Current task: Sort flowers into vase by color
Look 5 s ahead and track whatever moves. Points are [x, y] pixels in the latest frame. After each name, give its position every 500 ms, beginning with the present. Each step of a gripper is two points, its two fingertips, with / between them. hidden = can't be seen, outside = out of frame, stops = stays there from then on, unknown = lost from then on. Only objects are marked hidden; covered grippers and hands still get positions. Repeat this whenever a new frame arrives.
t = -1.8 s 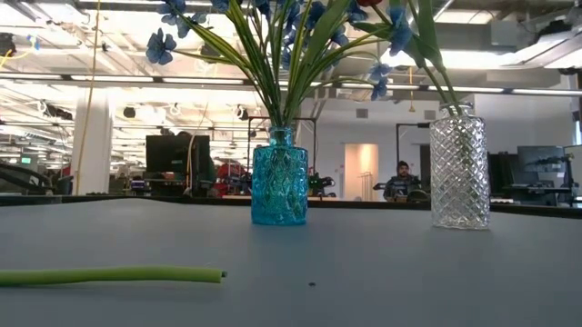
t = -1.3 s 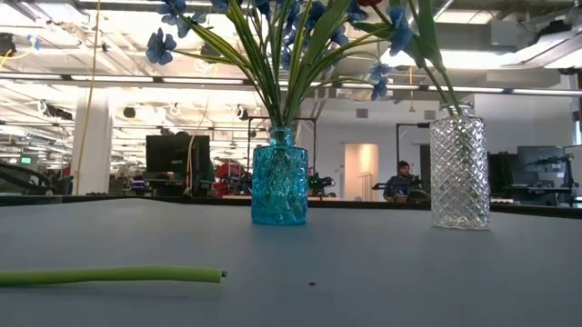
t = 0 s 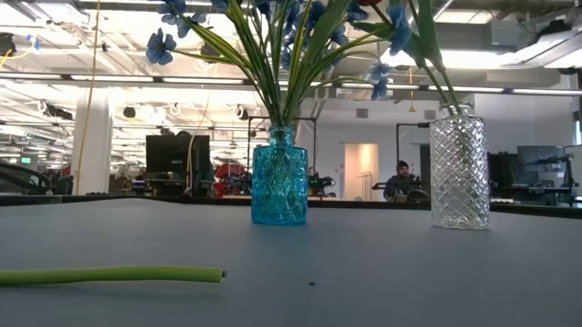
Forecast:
red flower with green stem: hidden hidden [483, 47] [475, 49] [464, 50] [456, 52] [454, 57] [457, 67] [463, 72] stops
robot's left gripper: outside outside outside outside [189, 12]/[188, 6] [169, 53]/[169, 50] [167, 97]/[166, 97] [150, 121]/[146, 121] [122, 124]/[112, 120] outside outside
robot's right gripper: outside outside outside outside outside [440, 0]/[441, 4] outside/[443, 11] [460, 19]/[453, 48] [516, 88]/[516, 111] [568, 36]/[545, 81] outside/[564, 116]

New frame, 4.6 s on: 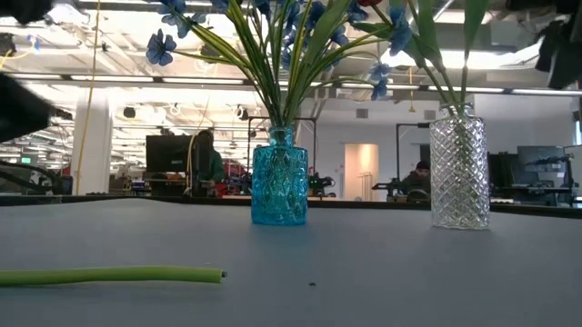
flower with long green stem: [111, 275] [111, 276] [111, 276] [98, 294] [74, 100] [82, 56] [100, 60] [115, 69] [123, 93] [132, 118] [136, 133]
robot's left gripper: outside outside outside outside [11, 124]/[11, 124] outside [98, 34]/[98, 34] [139, 83]/[139, 83] [191, 113]/[191, 113] [198, 112]/[198, 112] [219, 29]/[215, 4]
robot's right gripper: [578, 44]/[554, 89] outside/[561, 121] [550, 94]/[526, 122] [569, 92]/[539, 122] outside outside outside [422, 117]/[378, 72] [304, 127]/[294, 82] [298, 122]/[294, 108] [385, 170]/[384, 169]

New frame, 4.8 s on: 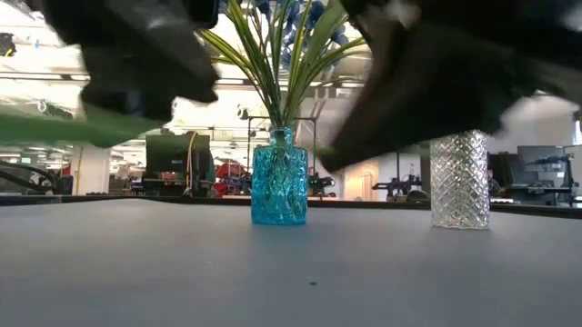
flower with long green stem: [136, 133] hidden hidden hidden hidden [350, 88] [392, 45] hidden hidden hidden hidden
robot's left gripper: [210, 102]/[210, 94] outside outside outside outside outside outside outside outside outside outside
robot's right gripper: [318, 158]/[317, 156] [463, 47]/[460, 48] outside outside outside/[299, 33] [302, 19]/[296, 48] outside outside outside outside outside

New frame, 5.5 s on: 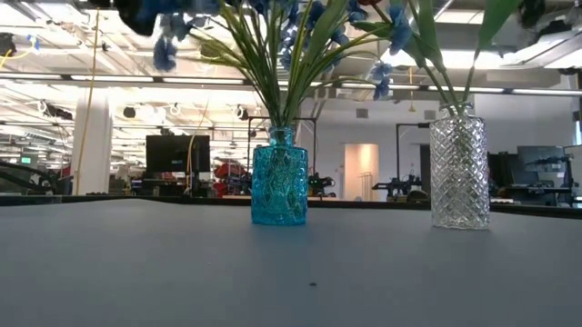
flower with long green stem: hidden [441, 22] [447, 51] [447, 62] [447, 65] [443, 69] [441, 72] stops
robot's left gripper: outside outside [164, 18]/[160, 10] [157, 85]/[152, 78] [156, 87]/[151, 80] [157, 82]/[152, 74] [157, 80]/[152, 71] [157, 71]/[151, 61] [158, 58]/[153, 45] [166, 56]/[163, 46] [162, 80]/[159, 71]
robot's right gripper: outside [447, 14]/[447, 15] [436, 14]/[436, 15] [425, 17]/[425, 19] [420, 28]/[420, 29] [427, 44]/[427, 45] [428, 37]/[428, 45] [441, 15]/[441, 29] [425, 17]/[429, 24] [418, 58]/[418, 58] [440, 89]/[440, 89]

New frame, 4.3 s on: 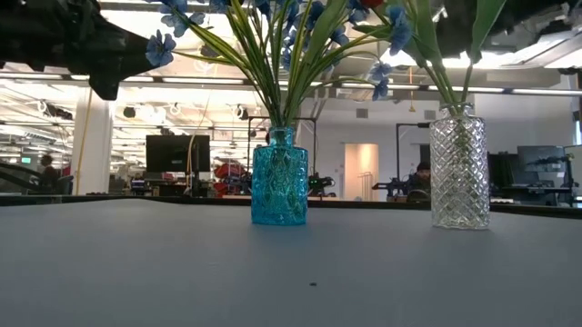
robot's left gripper: [161, 60]/[156, 49] [165, 62]/[162, 52] [156, 95]/[153, 86] [158, 100]/[154, 90] [160, 108]/[155, 101] stops
robot's right gripper: [409, 51]/[413, 55] [432, 86]/[432, 86] [454, 98]/[454, 98] [449, 104]/[449, 104] stops

